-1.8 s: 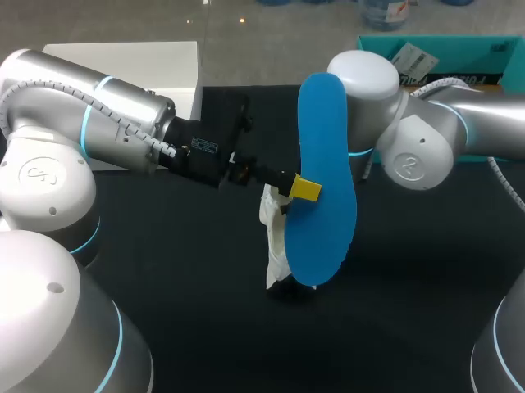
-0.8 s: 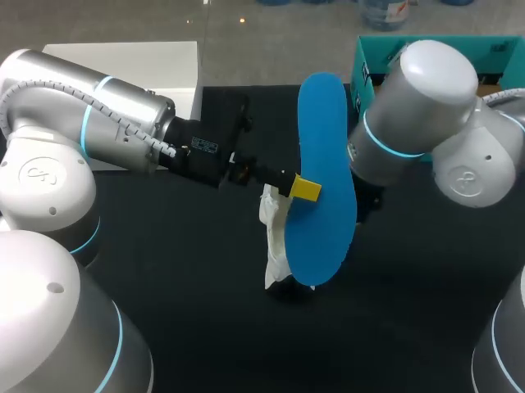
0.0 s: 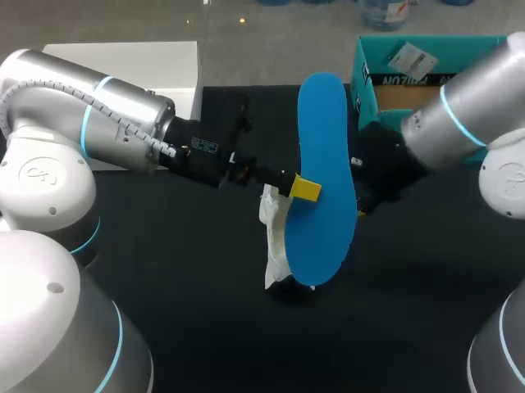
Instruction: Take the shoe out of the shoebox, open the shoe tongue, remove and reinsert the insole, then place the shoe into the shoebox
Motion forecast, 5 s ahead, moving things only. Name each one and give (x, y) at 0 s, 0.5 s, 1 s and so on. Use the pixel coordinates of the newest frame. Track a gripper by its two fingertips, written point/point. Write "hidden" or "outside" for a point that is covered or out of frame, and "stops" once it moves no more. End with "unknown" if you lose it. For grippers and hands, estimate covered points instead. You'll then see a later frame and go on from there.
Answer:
black and blue insole: (322, 182) (322, 182) (322, 182) (322, 182) (322, 182) (314, 168) (310, 155) (311, 149) (312, 144) (310, 141) (308, 138)
robot's left gripper: (317, 192)/(317, 193) (317, 192)/(317, 193) (317, 192)/(317, 193) (317, 192)/(317, 193) (317, 192)/(317, 193) (312, 184)/(313, 185) (293, 167)/(293, 170) (295, 166)/(295, 169) (304, 150)/(303, 154) (309, 148)/(309, 152) (306, 130)/(306, 133)
robot's right gripper: (309, 203)/(344, 215) (334, 162)/(352, 187) (351, 131)/(359, 164) (360, 118)/(363, 154) (362, 91)/(365, 130) stops

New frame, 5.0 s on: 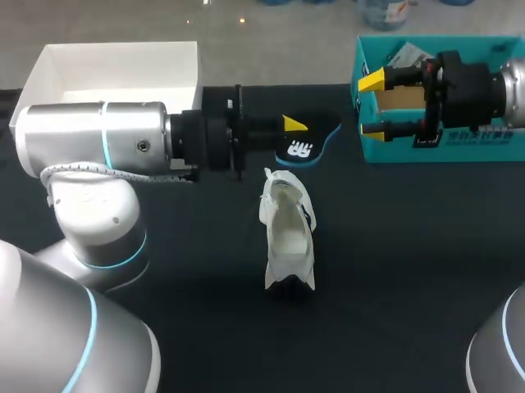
black and blue insole: (308, 138) (316, 138) (315, 130) (317, 126) (323, 126) (326, 140) (317, 144) (308, 149) (303, 148) (301, 139) (300, 136)
robot's left gripper: (306, 130)/(306, 133) (313, 127)/(313, 131) (309, 116)/(309, 120) (316, 115)/(316, 118) (320, 112)/(319, 123) (302, 98)/(289, 141) (292, 92)/(265, 129) (298, 77)/(262, 106) (305, 66)/(259, 89) (307, 62)/(254, 73) (315, 62)/(261, 66)
robot's right gripper: (358, 89)/(361, 128) (353, 86)/(355, 125) (343, 91)/(344, 116) (332, 98)/(332, 113) (331, 105)/(331, 107) (334, 119)/(334, 121) (325, 128)/(326, 130) (313, 131)/(313, 133) (308, 127)/(309, 129) (307, 120)/(308, 122) (306, 114)/(306, 116)

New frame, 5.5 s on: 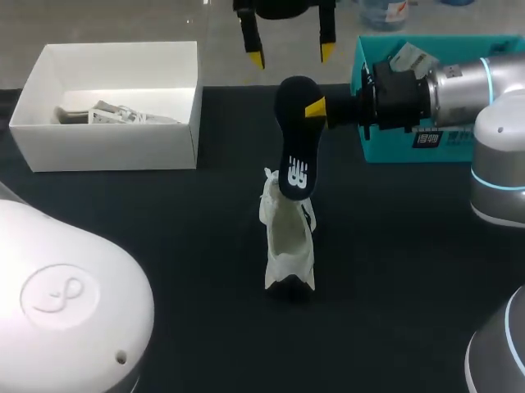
black and blue insole: (299, 135) (300, 136) (312, 133) (316, 132) (319, 131) (318, 129) (313, 125) (308, 125) (307, 126) (305, 127) (300, 129)
robot's left gripper: (320, 59)/(266, 66) (325, 62)/(271, 70) (313, 66)/(265, 85) (300, 64)/(262, 93) (297, 60)/(274, 99) (296, 74)/(283, 112) (304, 83)/(301, 117) (303, 101)/(304, 115) (307, 111)/(307, 114) (306, 111)/(306, 114) (298, 114)/(298, 117)
robot's right gripper: (305, 114)/(306, 116) (306, 115)/(306, 117) (317, 112)/(317, 114) (324, 109)/(325, 111) (326, 112)/(326, 114) (327, 107)/(327, 109) (319, 104)/(319, 106) (314, 104)/(314, 106) (313, 105)/(313, 107) (316, 101)/(317, 120) (343, 113)/(354, 149)

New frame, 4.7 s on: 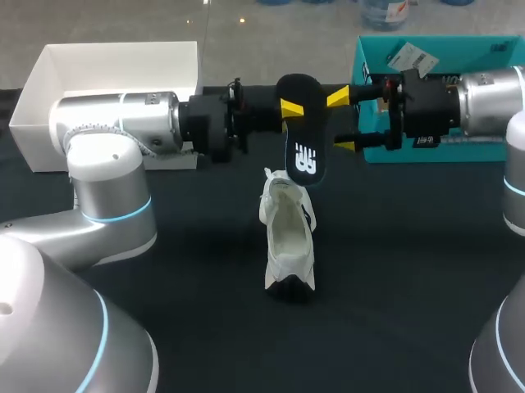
black and blue insole: (303, 128) (297, 131) (296, 131) (295, 131) (294, 130) (294, 131) (294, 131) (283, 146) (278, 157) (274, 179) (265, 220)
robot's left gripper: (303, 112)/(303, 115) (296, 116)/(296, 119) (295, 115)/(295, 118) (293, 115)/(293, 118) (292, 115)/(292, 118) (292, 115)/(292, 119) (292, 116)/(292, 119) (281, 131)/(282, 135) (270, 135)/(270, 139) (273, 163)/(273, 167) (260, 208)/(260, 211)
robot's right gripper: (326, 104)/(331, 135) (358, 121)/(372, 155) (393, 149)/(411, 183) (410, 159)/(429, 194) stops

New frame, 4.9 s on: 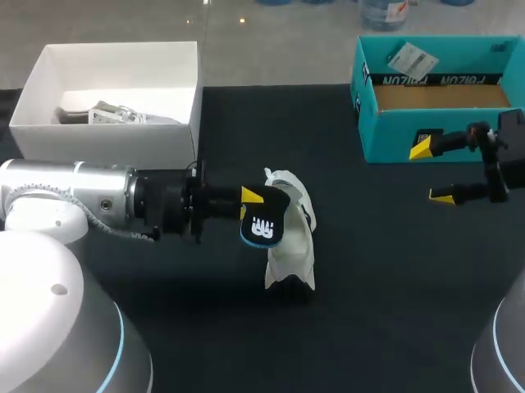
black and blue insole: (265, 215) (266, 239) (271, 251) (280, 244) (282, 239) stops
robot's left gripper: (263, 201)/(263, 204) (257, 233)/(256, 236) (271, 244)/(271, 247) (278, 238)/(278, 241) (284, 232)/(284, 235) (279, 230)/(279, 233) (281, 233)/(281, 236) (282, 225)/(282, 229) (273, 232)/(273, 236) (280, 234)/(280, 238) (283, 230)/(283, 234)

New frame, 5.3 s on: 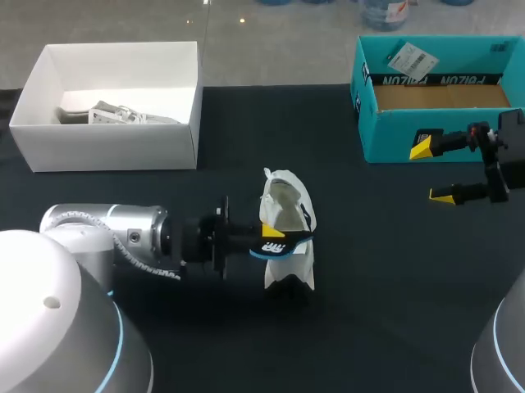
black and blue insole: (281, 243) (281, 243) (285, 242) (289, 241) (291, 243) (290, 244) (290, 239) (290, 234) (290, 231) stops
robot's left gripper: (284, 238)/(284, 241) (284, 237)/(284, 241) (287, 233)/(287, 236) (290, 231)/(290, 235) (290, 227)/(289, 239) (290, 226)/(288, 244) (287, 241)/(286, 244) (288, 237)/(288, 240) (292, 229)/(291, 243) (287, 240)/(287, 242) (290, 236)/(290, 239)

